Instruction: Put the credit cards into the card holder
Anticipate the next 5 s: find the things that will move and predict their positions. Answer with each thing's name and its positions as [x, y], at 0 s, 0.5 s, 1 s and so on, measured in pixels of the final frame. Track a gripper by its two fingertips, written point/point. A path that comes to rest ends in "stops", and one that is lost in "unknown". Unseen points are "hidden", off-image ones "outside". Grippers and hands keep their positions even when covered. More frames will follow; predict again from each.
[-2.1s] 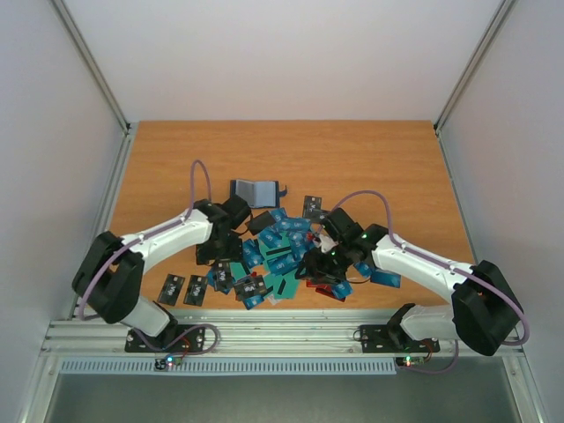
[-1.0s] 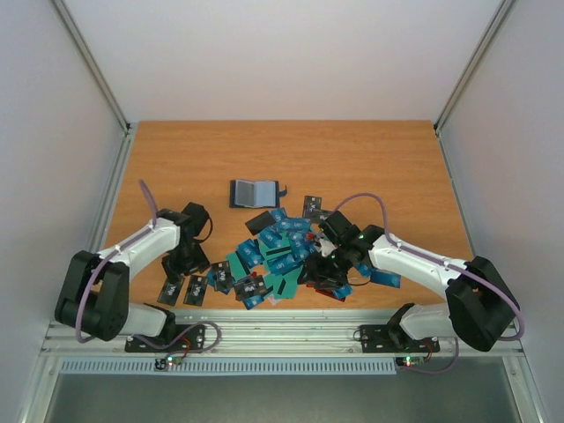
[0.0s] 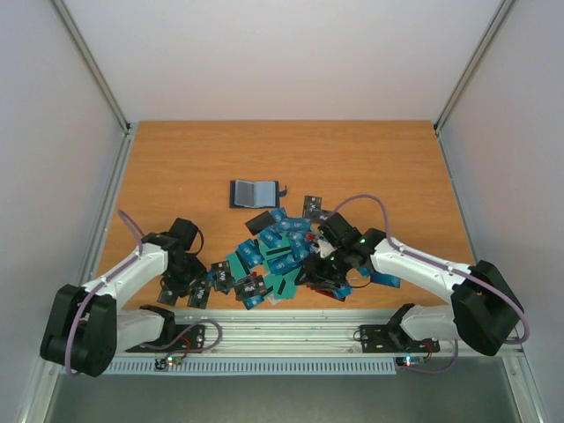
robot's left gripper: [193, 293]/[206, 282] [187, 299]/[202, 288] [185, 285]/[202, 276] [185, 292]/[203, 282] [186, 297]/[204, 287] [184, 282]/[204, 272] [181, 292]/[201, 283] [179, 288]/[199, 278] [181, 286]/[201, 277] [182, 294]/[201, 284] [180, 287]/[196, 277]
robot's right gripper: [297, 288]/[309, 286] [278, 292]/[290, 289] [268, 297]/[280, 293] [265, 300]/[277, 295] [260, 301]/[272, 296] [246, 306]/[257, 301] [244, 308]/[255, 302] [243, 307]/[254, 301] [243, 307]/[254, 301] [239, 307]/[250, 301] [230, 315]/[242, 309]

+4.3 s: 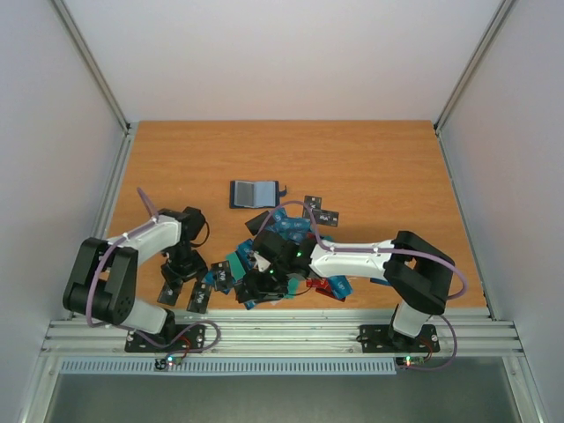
robot's left gripper: [182, 293]/[201, 284] [181, 281]/[198, 272] [183, 290]/[195, 282] [184, 292]/[194, 285] [189, 296]/[199, 285] [187, 292]/[198, 279] [200, 302]/[209, 287] [203, 304]/[210, 289] [189, 285]/[198, 273] [194, 286]/[204, 276] [199, 289]/[210, 280]
robot's right gripper: [242, 307]/[253, 301] [231, 311]/[243, 305] [224, 320]/[237, 313] [222, 314]/[235, 307] [207, 318]/[221, 310] [203, 321]/[218, 313] [206, 320]/[221, 312] [206, 318]/[221, 312] [210, 316]/[224, 312] stops

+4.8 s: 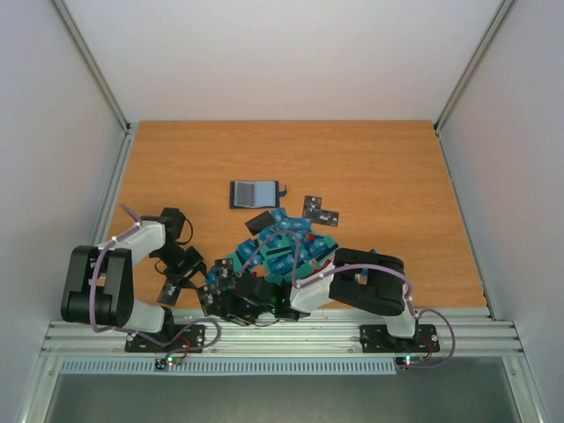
black VIP card: [209, 300] [209, 300] [210, 300] [212, 298] [215, 297] [220, 294] [224, 289] [233, 276] [244, 255] [255, 232] [266, 209]
robot's left gripper: [199, 288]/[210, 279] [201, 291]/[212, 282] [203, 292]/[214, 284] [204, 293]/[215, 284] [207, 294]/[217, 285] [210, 296]/[220, 287] [213, 299]/[223, 289] [207, 283]/[221, 273] [206, 224]/[224, 217] [242, 187]/[249, 183] [259, 187]/[260, 185]
robot's right gripper: [211, 315]/[223, 313] [211, 315]/[222, 314] [209, 315]/[219, 314] [213, 313]/[223, 312] [217, 310]/[228, 309] [224, 295]/[233, 294] [228, 291]/[233, 291] [232, 284]/[232, 284] [260, 230]/[260, 230] [277, 206]/[277, 206] [276, 204]/[276, 204]

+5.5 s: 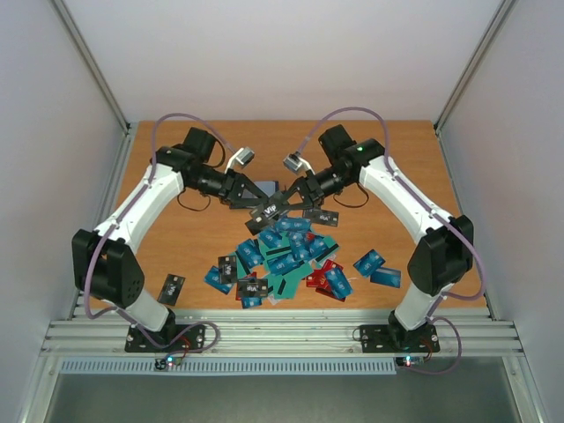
black VIP card: [270, 209] [273, 214] [273, 218] [272, 222] [267, 211] [253, 183] [249, 177] [249, 181] [250, 188] [252, 192] [255, 191]
robot's left gripper: [267, 201]/[267, 199] [267, 213]/[267, 212] [269, 218]/[269, 217] [269, 218]/[269, 218] [267, 203]/[267, 203] [250, 181]/[250, 181] [247, 177]/[247, 177] [247, 181]/[247, 181] [248, 187]/[248, 187] [251, 191]/[251, 191] [255, 189]/[255, 189]
robot's right gripper: [278, 207]/[278, 207] [282, 212]/[282, 212] [282, 216]/[282, 216] [280, 219]/[280, 219] [285, 212]/[287, 208] [289, 195]/[298, 194] [286, 195]/[292, 196] [274, 184]/[280, 185] [268, 186]/[274, 187] [271, 195]/[276, 197] [272, 197]/[276, 198]

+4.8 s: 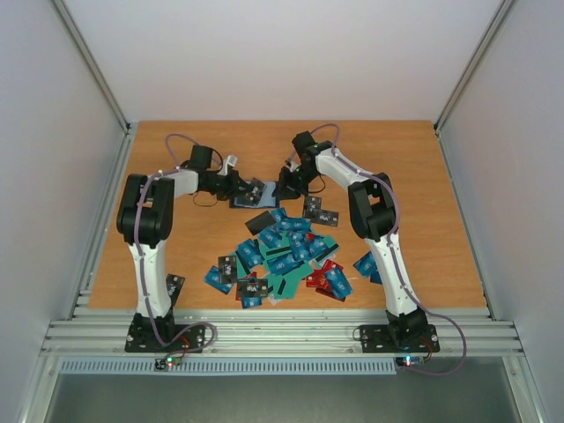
black VIP card: [254, 191] [256, 190] [259, 191] [262, 192] [263, 193] [264, 194] [262, 197] [260, 200] stops
robot's left gripper: [254, 190]/[254, 190] [257, 188]/[257, 188] [258, 191]/[258, 191] [261, 192]/[261, 192] [261, 194]/[262, 193] [262, 195]/[265, 192] [262, 200]/[268, 194] [257, 205]/[273, 198] [247, 212]/[272, 204] [245, 201]/[253, 199] [253, 203]/[253, 203]
robot's right gripper: [272, 197]/[276, 198] [272, 197]/[276, 198] [272, 198]/[276, 199] [272, 198]/[275, 199] [271, 198]/[275, 199] [271, 199]/[274, 200] [271, 199]/[274, 200] [269, 201]/[272, 202] [267, 201]/[272, 203] [264, 198]/[271, 200] [261, 192]/[268, 194]

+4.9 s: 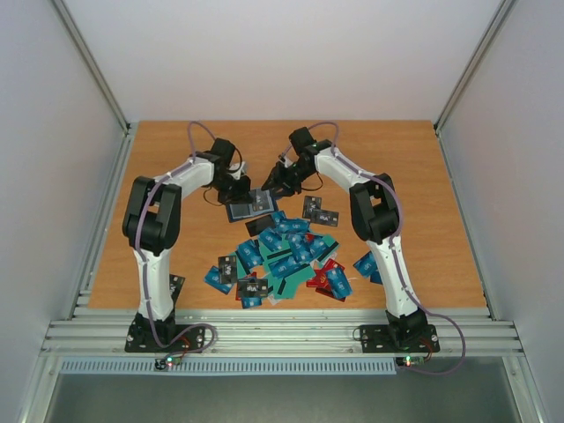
robot's left gripper: [253, 202]/[253, 202] [254, 205]/[254, 205] [255, 204]/[255, 204] [256, 204]/[256, 204] [256, 203]/[256, 203] [251, 202]/[252, 201] [228, 195]/[232, 194] [210, 208]/[214, 207] [187, 222]/[215, 214] [193, 251]/[218, 242] [242, 269]/[265, 269]
robot's right gripper: [261, 191]/[268, 194] [261, 195]/[267, 198] [261, 195]/[267, 197] [263, 197]/[269, 198] [260, 196]/[266, 198] [254, 196]/[260, 197] [247, 198]/[253, 199] [232, 205]/[239, 206] [227, 196]/[234, 196] [272, 238]/[280, 236] [326, 261]/[339, 258]

